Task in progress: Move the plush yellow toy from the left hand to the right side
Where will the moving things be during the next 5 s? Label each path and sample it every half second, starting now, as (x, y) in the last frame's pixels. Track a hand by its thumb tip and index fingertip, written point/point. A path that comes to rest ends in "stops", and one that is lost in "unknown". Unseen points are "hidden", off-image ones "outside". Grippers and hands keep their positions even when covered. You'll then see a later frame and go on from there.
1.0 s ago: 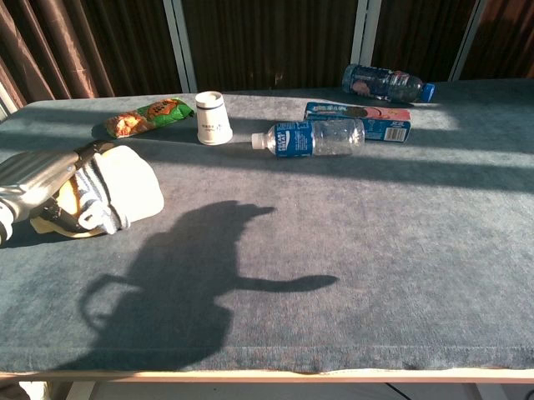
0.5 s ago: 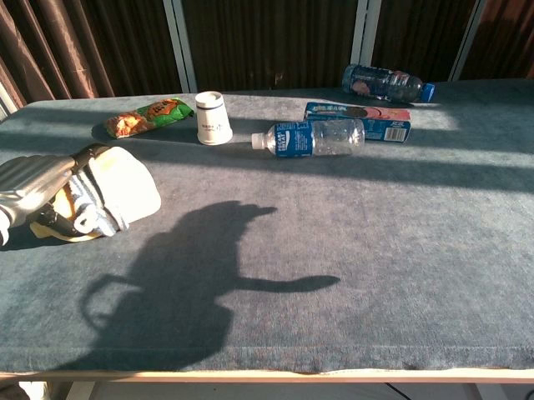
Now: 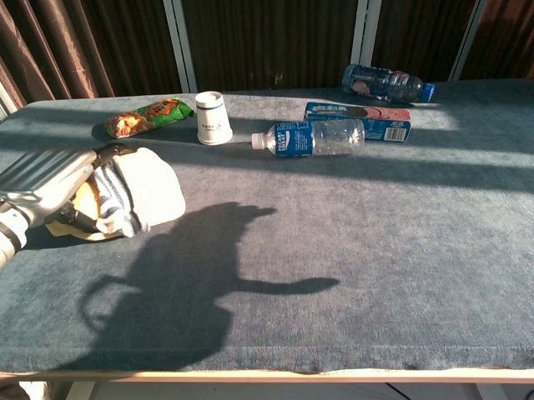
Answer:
yellow plush toy with striped scarf: (117, 194) (260, 194) (326, 194) (310, 214) (292, 208) (293, 211) (293, 211) (293, 211) (293, 211) (292, 193) (408, 142)
left robot hand: (98, 229)/(135, 150) (224, 242)/(276, 143) (292, 246)/(342, 139) (282, 261)/(331, 162) (255, 223)/(295, 130) (79, 189)/(118, 94) outside outside outside outside outside
right robot hand: outside outside outside outside outside outside (451, 201)/(395, 81) (378, 218)/(327, 113) (320, 242)/(279, 156) (309, 220)/(278, 147) (431, 167)/(395, 95)

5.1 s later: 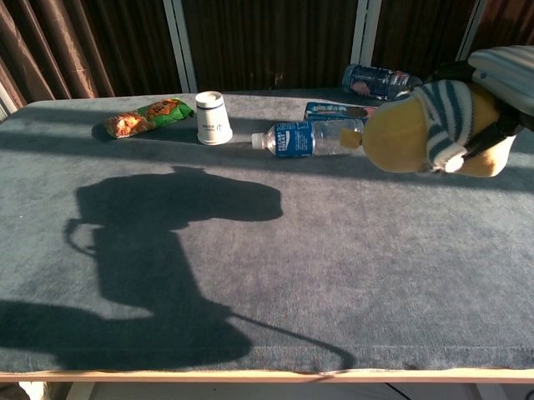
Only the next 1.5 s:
yellow plush toy with striped scarf: (437, 130) (491, 154) (493, 177) (487, 201)
right robot hand: (461, 156)/(424, 83) (524, 186)/(472, 115) (529, 209)/(483, 112) outside

